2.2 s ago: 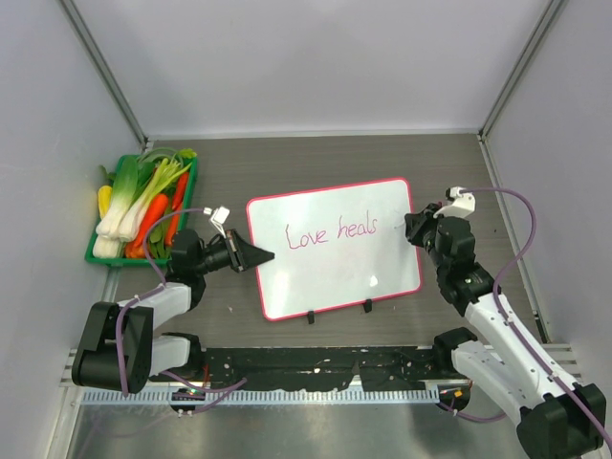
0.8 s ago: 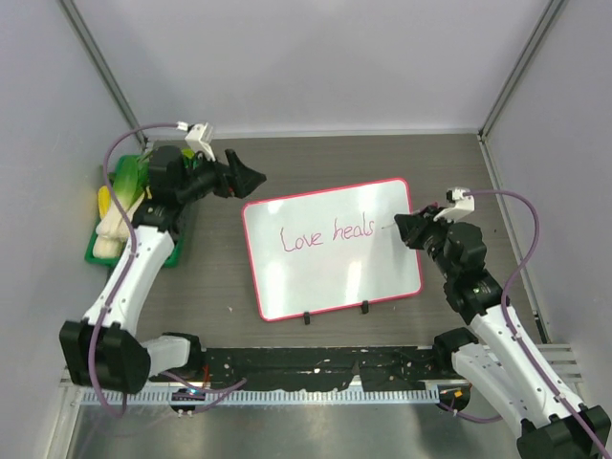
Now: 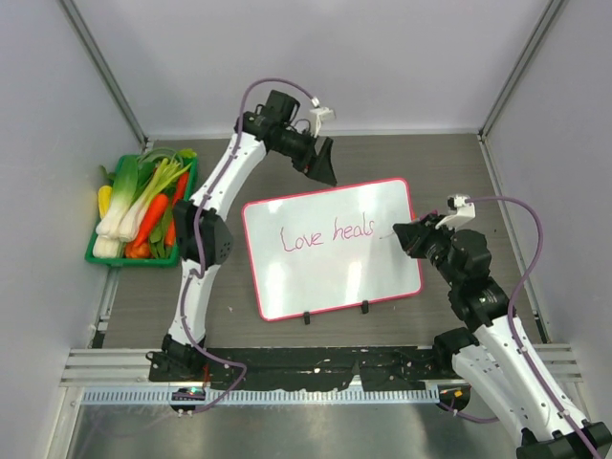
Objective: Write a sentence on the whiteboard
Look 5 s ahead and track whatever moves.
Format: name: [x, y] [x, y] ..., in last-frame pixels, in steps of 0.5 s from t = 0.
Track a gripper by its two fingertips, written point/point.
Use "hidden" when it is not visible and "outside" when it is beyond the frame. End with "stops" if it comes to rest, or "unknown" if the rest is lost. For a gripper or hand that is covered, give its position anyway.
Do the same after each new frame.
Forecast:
pink-framed whiteboard: [332, 249] [330, 255] [327, 261] [325, 268] stops
robot's left gripper: [325, 173]/[337, 182] [328, 211]/[335, 216] [324, 225]/[328, 230] [320, 230]/[326, 237] [291, 187]/[317, 210] [224, 227]/[257, 230] [244, 254]/[262, 246] [257, 248]/[261, 247] [259, 249]/[260, 249] [234, 251]/[249, 247] [231, 255]/[248, 249]

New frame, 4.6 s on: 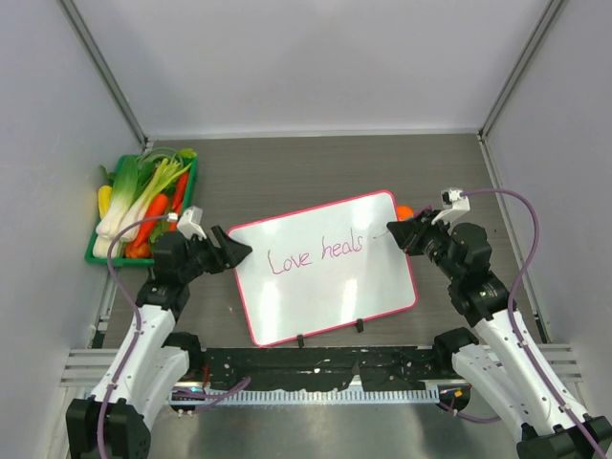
robot's left gripper: [233, 252]/[249, 247] [233, 259]/[249, 253] [241, 249]/[251, 246] [243, 256]/[257, 256] [254, 253]/[257, 254] stops
robot's right gripper: [391, 224]/[393, 224] [390, 222]/[393, 222] [394, 221]/[397, 221] [394, 225]/[397, 225] [392, 233]/[395, 233] [395, 233]/[398, 233] [394, 231]/[397, 230] [394, 227]/[397, 227] [395, 228]/[398, 228] [391, 230]/[394, 230] [392, 237]/[395, 237]

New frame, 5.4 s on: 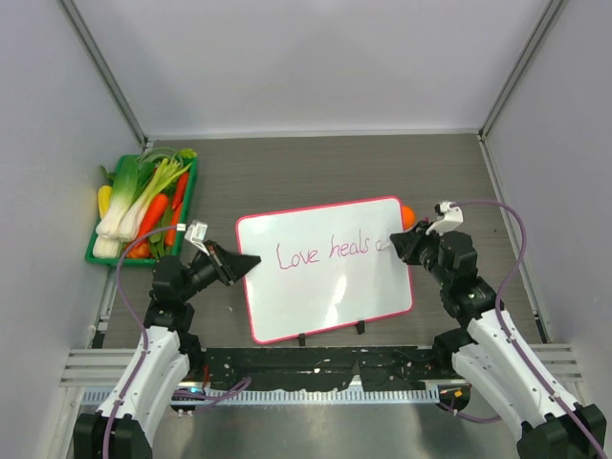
white marker with magenta cap: [404, 234] [407, 229] [407, 231] [407, 234] [412, 226] [413, 220] [412, 215] [412, 218] [411, 225] [411, 231] [411, 234]
robot's right gripper: [394, 236]/[397, 236] [397, 229]/[400, 229] [397, 229]/[400, 229] [396, 236]/[399, 237] [400, 233]/[403, 234] [402, 222]/[405, 222] [403, 215]/[406, 215] [402, 215]/[405, 215] [401, 226]/[403, 227] [400, 233]/[403, 233] [400, 235]/[403, 236]

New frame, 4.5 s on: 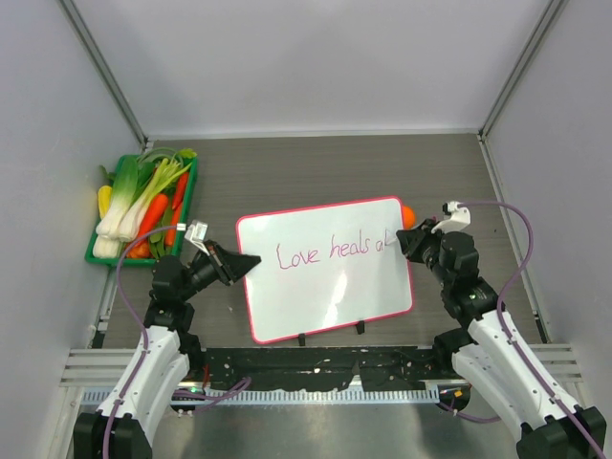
white marker with magenta cap: [411, 231] [411, 234] [413, 232] [417, 219] [417, 213] [416, 214] [417, 222] [416, 227] stops
robot's right gripper: [400, 233]/[403, 233] [400, 236]/[403, 236] [402, 236]/[405, 236] [408, 218]/[411, 218] [407, 213]/[411, 214] [408, 214]/[411, 215] [407, 223]/[410, 224] [406, 232]/[409, 232] [406, 233]/[409, 234] [408, 232]/[411, 233] [414, 227]/[417, 228]

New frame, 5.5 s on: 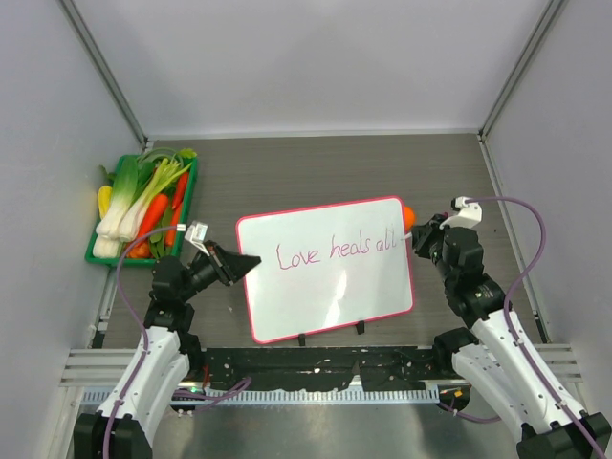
white marker with magenta cap: [424, 228] [422, 229] [421, 229] [423, 228] [435, 222] [432, 222] [429, 222] stops
robot's left gripper: [255, 257]/[257, 258] [255, 257]/[257, 258] [255, 257]/[257, 257] [255, 257]/[257, 258] [255, 257]/[257, 258] [254, 257]/[257, 258] [254, 257]/[257, 258] [254, 257]/[257, 258] [236, 253]/[253, 256] [233, 253]/[254, 255] [231, 253]/[253, 256]

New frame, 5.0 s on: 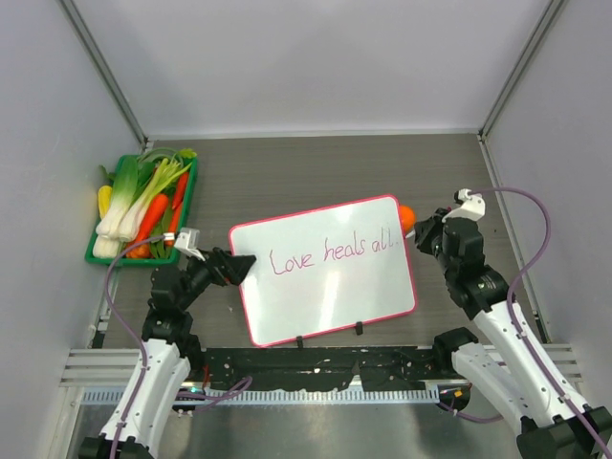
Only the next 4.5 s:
white marker with magenta cap: [427, 224] [431, 226] [429, 230] [428, 241] [429, 248] [427, 254] [424, 242] stops
robot's left gripper: [231, 253]/[253, 256] [231, 253]/[253, 256] [231, 253]/[253, 256] [231, 253]/[253, 257] [231, 253]/[253, 257] [231, 253]/[253, 257] [230, 252]/[253, 256] [213, 249]/[237, 247] [193, 231]/[219, 218] [207, 229]/[233, 216]
robot's right gripper: [419, 225]/[422, 226] [423, 228]/[427, 229] [419, 232]/[423, 233] [419, 245]/[422, 246] [419, 253]/[421, 255] [414, 255]/[421, 264] [415, 247]/[425, 260] [418, 232]/[433, 249] [428, 211]/[445, 229] [418, 194]/[438, 210]

